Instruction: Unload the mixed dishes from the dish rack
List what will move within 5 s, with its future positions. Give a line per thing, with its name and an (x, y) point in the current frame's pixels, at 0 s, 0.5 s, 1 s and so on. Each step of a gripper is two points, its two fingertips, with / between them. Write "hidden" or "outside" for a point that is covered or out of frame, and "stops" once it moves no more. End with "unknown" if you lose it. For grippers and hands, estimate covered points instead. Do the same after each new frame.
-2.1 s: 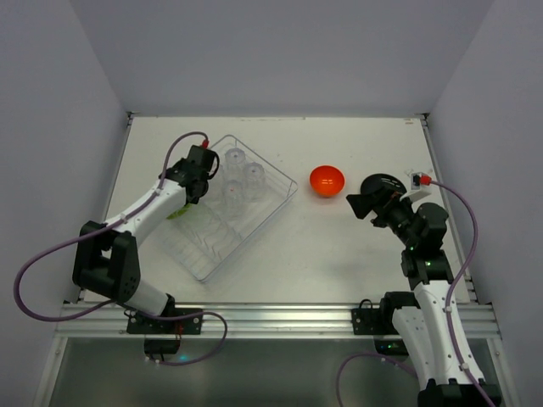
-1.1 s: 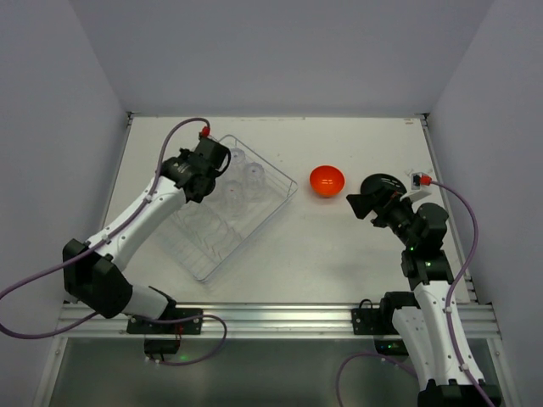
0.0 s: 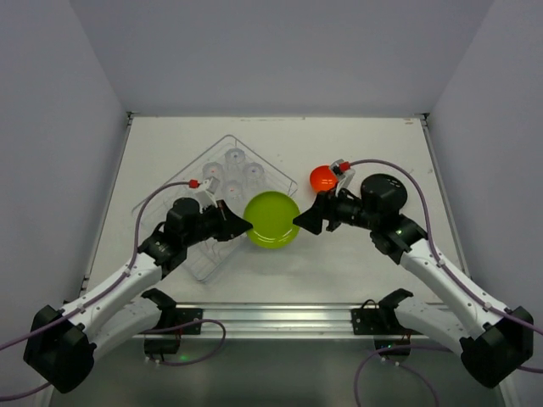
green plate: (271, 220) (278, 226) (298, 214) (349, 202) (391, 191) (388, 191) stops
robot's left gripper: (251, 225)/(251, 225) (258, 231)/(258, 231) (220, 193)/(244, 191) (150, 207)/(181, 199) (164, 208)/(197, 203) (169, 207)/(201, 204) (171, 208)/(203, 205) (198, 190)/(230, 190) (220, 191)/(249, 194) (219, 193)/(245, 196) (224, 191)/(246, 193)
robot's right gripper: (294, 220)/(307, 213) (297, 216)/(301, 214) (318, 209)/(318, 209) (405, 196)/(405, 196) (403, 205)/(403, 205) (399, 193)/(404, 207) (388, 190)/(402, 213) (378, 182)/(394, 200) (358, 193)/(372, 208) (350, 196)/(364, 206) (348, 196)/(361, 204)

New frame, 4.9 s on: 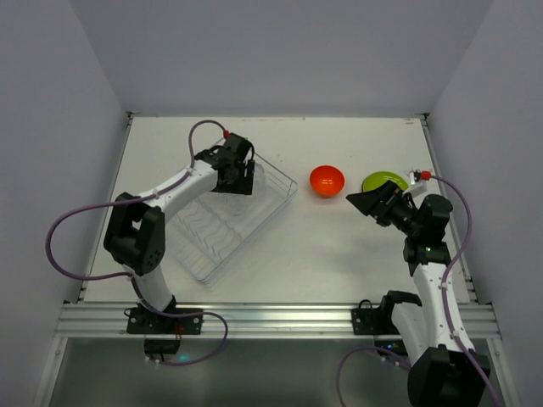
clear cup: (233, 198) (235, 189) (243, 182) (271, 205) (294, 225) (294, 225) (297, 223) (325, 212) (338, 215) (314, 227) (310, 231)
robot's left gripper: (224, 191)/(246, 193) (223, 184)/(245, 185) (230, 174)/(253, 176) (257, 208)/(267, 208) (283, 225)/(288, 224) (284, 223)/(288, 223) (275, 215)/(288, 215) (224, 209)/(251, 210) (185, 212)/(217, 212) (175, 214)/(208, 213) (175, 215)/(208, 214)
robot's right gripper: (348, 196)/(361, 204) (347, 197)/(360, 205) (340, 205)/(348, 206) (316, 243)/(314, 223) (305, 247)/(301, 230) (300, 238)/(300, 238) (304, 236)/(304, 236) (328, 211)/(328, 211) (328, 214)/(328, 214) (302, 228)/(302, 228) (299, 234)/(303, 233)

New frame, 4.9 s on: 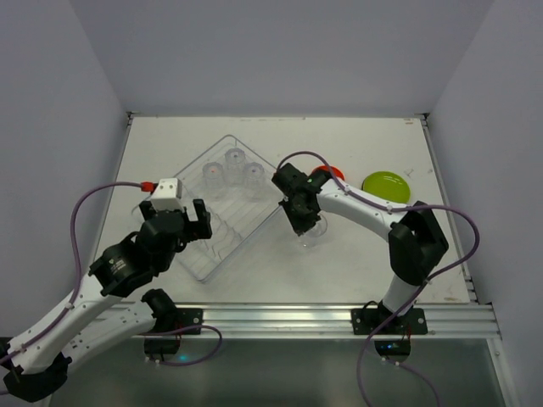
clear cup: (215, 179) (215, 179) hidden (215, 179) (215, 179) (215, 179) (212, 165) (223, 171) (246, 202) (255, 221) (255, 218)
robot's left gripper: (175, 215)/(208, 214) (176, 215)/(209, 214) (187, 194)/(220, 190) (198, 172)/(228, 170) (200, 173)/(228, 169) (206, 177)/(224, 174) (202, 167)/(222, 164) (205, 169)/(222, 166) (237, 202)/(241, 205) (248, 219)/(247, 223) (247, 213)/(247, 219)
robot's right gripper: (301, 233)/(301, 233) (297, 234)/(309, 229) (308, 211)/(339, 203) (313, 211)/(344, 206) (309, 215)/(339, 208) (307, 217)/(336, 210) (306, 218)/(335, 211) (301, 224)/(327, 212) (287, 249)/(292, 220) (269, 244)/(267, 222) (263, 230)/(263, 230)

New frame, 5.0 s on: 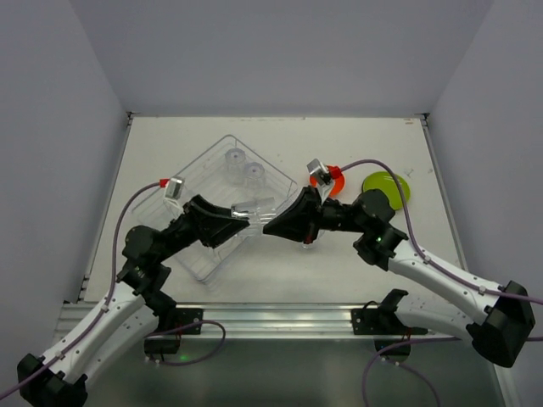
clear cup: (255, 217) (300, 202) (358, 215) (354, 230) (349, 230) stops
robot's left gripper: (247, 212)/(247, 219) (172, 190)/(199, 186) (157, 211)/(189, 205) (154, 213)/(186, 206) (157, 213)/(189, 207) (169, 211)/(201, 208) (223, 175)/(252, 173) (237, 167)/(265, 166) (240, 175)/(268, 175) (245, 176)/(266, 176) (246, 177)/(268, 177)
robot's right gripper: (264, 230)/(264, 230) (298, 213)/(298, 213) (356, 217)/(356, 217) (341, 230)/(341, 230) (335, 232)/(338, 231) (329, 215)/(357, 212) (348, 190)/(378, 191) (345, 190)/(375, 192) (344, 192)/(373, 191) stops

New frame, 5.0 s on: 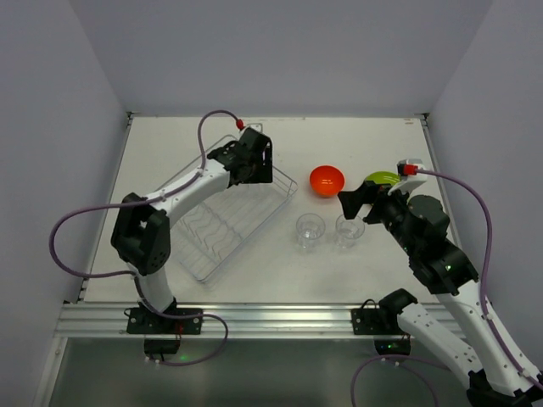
clear cup: (257, 176) (275, 175) (299, 199) (303, 207) (306, 210) (315, 207) (340, 198) (373, 197) (385, 209) (386, 224) (384, 231)
robot's left gripper: (246, 177)/(268, 177) (259, 171)/(279, 173) (291, 193)/(294, 203) (295, 206)/(293, 218) (299, 204)/(298, 214) (298, 200)/(303, 213) (229, 175)/(252, 175) (167, 202)/(198, 199) (160, 213)/(192, 210) (154, 214)/(186, 209) (154, 214)/(185, 209)
robot's right gripper: (341, 193)/(370, 191) (321, 210)/(344, 198) (313, 234)/(322, 214) (311, 236)/(312, 220) (309, 227)/(309, 226) (314, 226)/(314, 225) (339, 205)/(339, 205) (366, 205)/(367, 205) (375, 210)/(375, 210) (374, 228)/(374, 228) (368, 227)/(377, 229)

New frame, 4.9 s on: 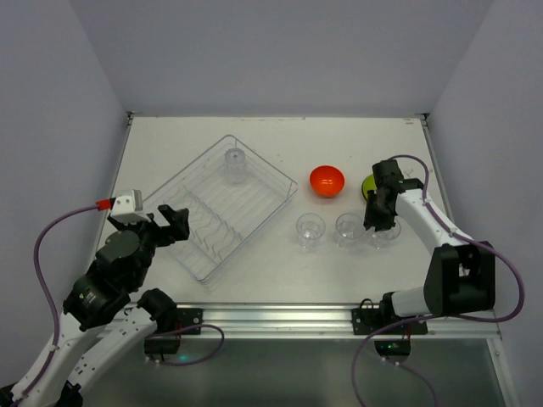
clear cup: (235, 165) (235, 165) (235, 165) (235, 165) (235, 165) (235, 165) (245, 157) (273, 164) (288, 191) (294, 205) (302, 200)
robot's left gripper: (154, 214)/(186, 209) (156, 214)/(188, 209) (195, 197)/(227, 194) (214, 166)/(244, 164) (220, 161)/(247, 160) (226, 162)/(245, 161) (235, 154)/(256, 154) (267, 163)/(279, 166) (291, 197)/(291, 196) (291, 207)/(290, 206) (286, 204)/(287, 206)
robot's right gripper: (368, 228)/(375, 229) (366, 205)/(395, 213) (362, 198)/(389, 205) (362, 202)/(386, 206) (352, 203)/(374, 206) (349, 204)/(372, 206) (343, 206)/(364, 206) (327, 226)/(333, 211) (317, 225)/(315, 209) (299, 219)/(298, 212) (297, 212)/(297, 212)

